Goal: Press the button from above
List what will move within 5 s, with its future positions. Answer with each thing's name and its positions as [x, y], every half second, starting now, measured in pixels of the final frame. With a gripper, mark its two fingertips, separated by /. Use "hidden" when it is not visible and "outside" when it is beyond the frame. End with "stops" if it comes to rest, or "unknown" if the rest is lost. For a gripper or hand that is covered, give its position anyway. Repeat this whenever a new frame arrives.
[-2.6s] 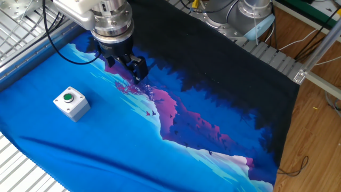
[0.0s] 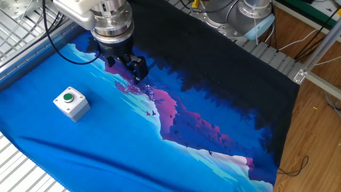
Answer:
gripper: [136, 78]/[112, 63] [136, 78]/[112, 63] [136, 78]/[112, 63] [115, 83]/[115, 83] [105, 92]/[105, 92] [107, 91]/[107, 91] [118, 89]/[118, 89] [122, 87]/[122, 87] [123, 87]/[123, 87] [122, 88]/[122, 88] [120, 88]/[119, 88]

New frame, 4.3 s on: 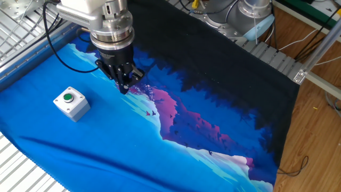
gripper: [124, 89]/[124, 89] [121, 87]/[120, 87] [117, 89]/[117, 89] [117, 90]/[116, 90] [112, 88]/[112, 88] [83, 93]/[82, 93] [66, 94]/[66, 94] [65, 96]/[63, 96] [63, 94]/[51, 91] [71, 90]/[48, 86] [70, 93]/[44, 89]

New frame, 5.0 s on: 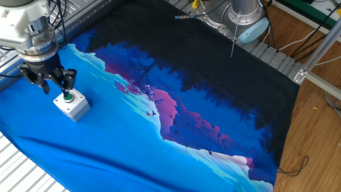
gripper: [70, 93]/[44, 89] [75, 95]/[49, 91] [86, 95]/[61, 91] [89, 98]/[65, 94] [89, 101]/[65, 97] [91, 100]/[67, 97] stops

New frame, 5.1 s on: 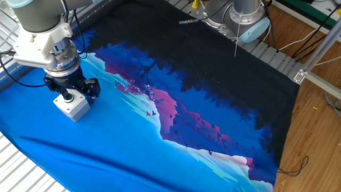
gripper: [92, 100]/[69, 97] [92, 100]/[70, 97] [93, 100]/[70, 97] [91, 100]/[68, 97] [92, 97]/[69, 94] [92, 93]/[69, 90] [91, 94]/[68, 91] [89, 90]/[65, 87] [89, 91]/[65, 88] [85, 91]/[61, 88] [87, 95]/[63, 93]

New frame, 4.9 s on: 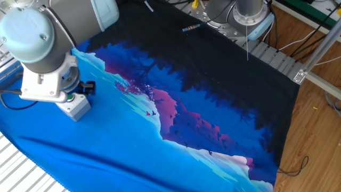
gripper: [87, 94]/[62, 92] [88, 97]/[63, 95] [91, 96]/[67, 94] [93, 95]/[70, 93] [93, 94]/[70, 93] [93, 94]/[70, 93] [93, 94]/[70, 93] [93, 94]/[69, 94] [93, 94]/[70, 94] [94, 96]/[73, 96] [96, 95]/[71, 96]

